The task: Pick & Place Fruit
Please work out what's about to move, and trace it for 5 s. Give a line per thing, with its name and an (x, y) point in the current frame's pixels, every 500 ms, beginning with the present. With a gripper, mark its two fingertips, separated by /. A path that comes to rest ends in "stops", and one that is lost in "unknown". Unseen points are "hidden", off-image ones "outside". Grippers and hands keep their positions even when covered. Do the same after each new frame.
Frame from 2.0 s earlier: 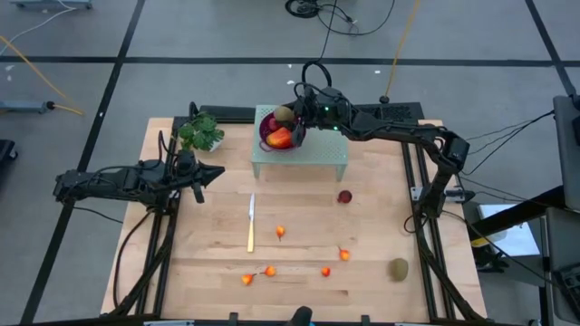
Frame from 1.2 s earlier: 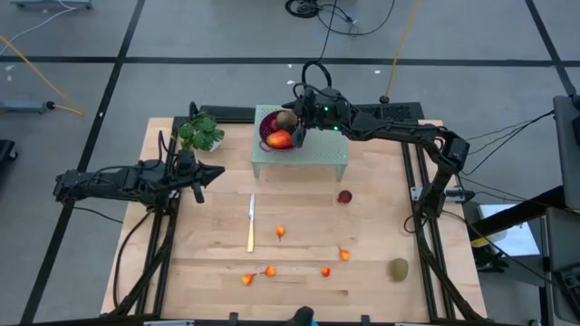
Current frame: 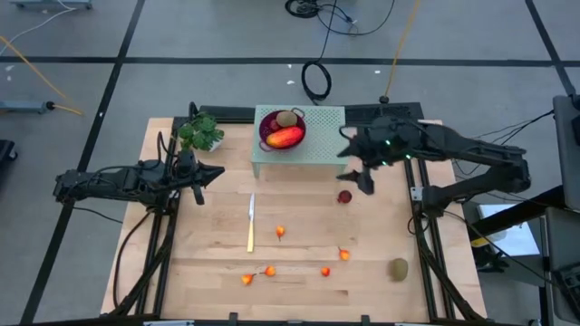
robot's right gripper: (337, 177)/(338, 158) (356, 206)/(355, 187) (388, 235)/(396, 221) (397, 246)/(415, 240) (386, 272)/(406, 272) (394, 267)/(414, 266) (395, 265)/(415, 265) (395, 269)/(415, 268) (393, 269)/(413, 267) (393, 269)/(409, 268) (375, 262)/(387, 262)

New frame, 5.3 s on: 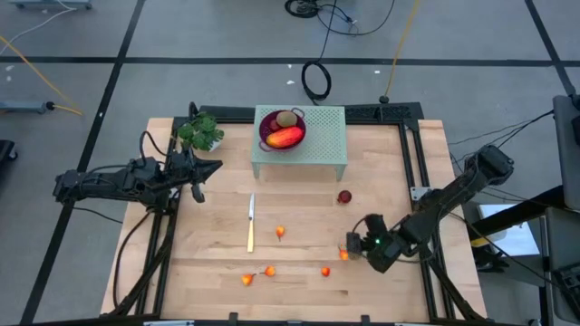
brown kiwi: hidden hidden hidden (327, 147) (316, 136) (293, 128) (278, 120) (273, 122) stops
robot's right gripper: (347, 246)/(357, 247) (321, 215)/(327, 211) (322, 162)/(329, 147) (320, 152)/(327, 137) (311, 140)/(314, 129) (286, 130)/(290, 119) (268, 126)/(272, 114) stops

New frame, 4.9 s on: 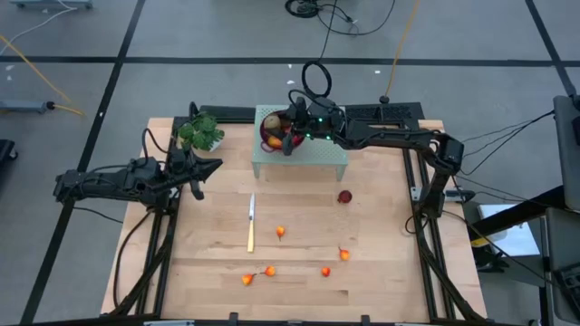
robot's left gripper: (222, 160)/(223, 161) (222, 160)/(223, 161) (222, 160)/(223, 161) (217, 147)/(218, 148) (238, 138)/(239, 138) (249, 122)/(249, 123) (256, 125)/(257, 125) (264, 126)/(264, 126) (259, 111)/(259, 111) (237, 118)/(237, 118) (235, 137)/(235, 137)
robot's right gripper: (266, 128)/(271, 115) (266, 128)/(272, 114) (268, 125)/(273, 111) (281, 120)/(282, 117) (315, 115)/(315, 114) (346, 119)/(346, 119) (359, 120)/(359, 120) (365, 119)/(365, 119) (364, 121)/(364, 121) (362, 128)/(363, 128) (358, 156)/(358, 156)

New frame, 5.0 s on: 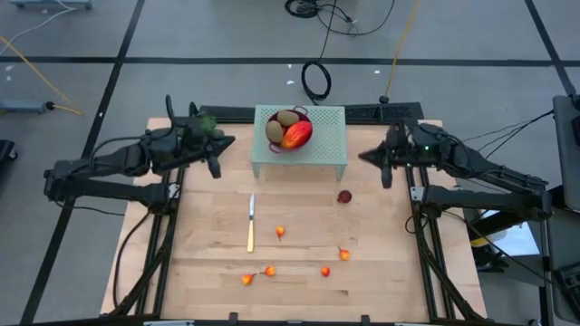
dark red plum: (344, 197) (344, 197) (344, 197) (344, 197) (344, 197) (344, 197) hidden hidden hidden hidden (300, 194)
robot's left gripper: (235, 137)/(235, 137) (236, 154)/(236, 154) (232, 165)/(232, 165) (228, 169)/(228, 169) (229, 175)/(229, 176) stops
robot's right gripper: (358, 156)/(358, 156) (357, 180)/(357, 179) (350, 193)/(350, 193) (350, 208)/(349, 203) (350, 212)/(346, 199) (349, 208)/(344, 194) (347, 205)/(341, 191) (348, 207)/(342, 194) (347, 206)/(342, 195) (336, 208)/(332, 197) (297, 201)/(298, 188)

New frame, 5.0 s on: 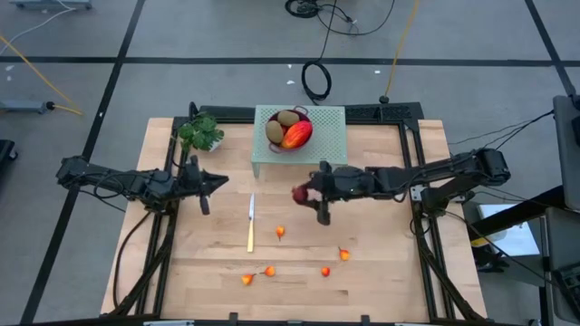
dark red plum: (300, 194) (295, 142) (300, 118) (299, 112) (295, 117) (290, 122) (289, 126) (288, 128) stops
robot's right gripper: (297, 201)/(298, 188) (289, 147)/(295, 136) (294, 118)/(302, 109) (296, 114)/(303, 105) (285, 122)/(292, 113) (282, 129)/(289, 119) (285, 133)/(291, 123) (283, 135)/(290, 125) (284, 137)/(291, 126) (284, 138)/(291, 126) (285, 133)/(293, 119)

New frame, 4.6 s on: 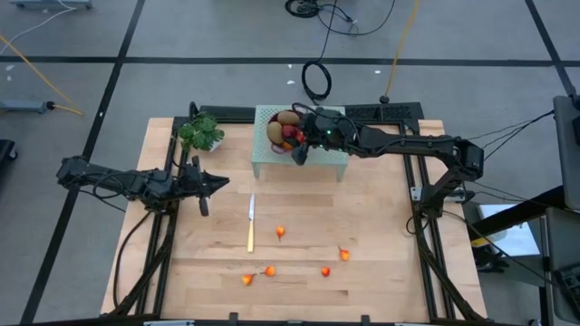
robot's right gripper: (283, 138)/(291, 125) (286, 134)/(294, 119) (295, 146)/(296, 143) (308, 171)/(308, 170) (333, 194)/(333, 194) (348, 213)/(348, 213) (355, 233)/(355, 233) (359, 239)/(359, 239) (357, 246)/(357, 246) (351, 249)/(351, 249) (349, 251)/(349, 251)

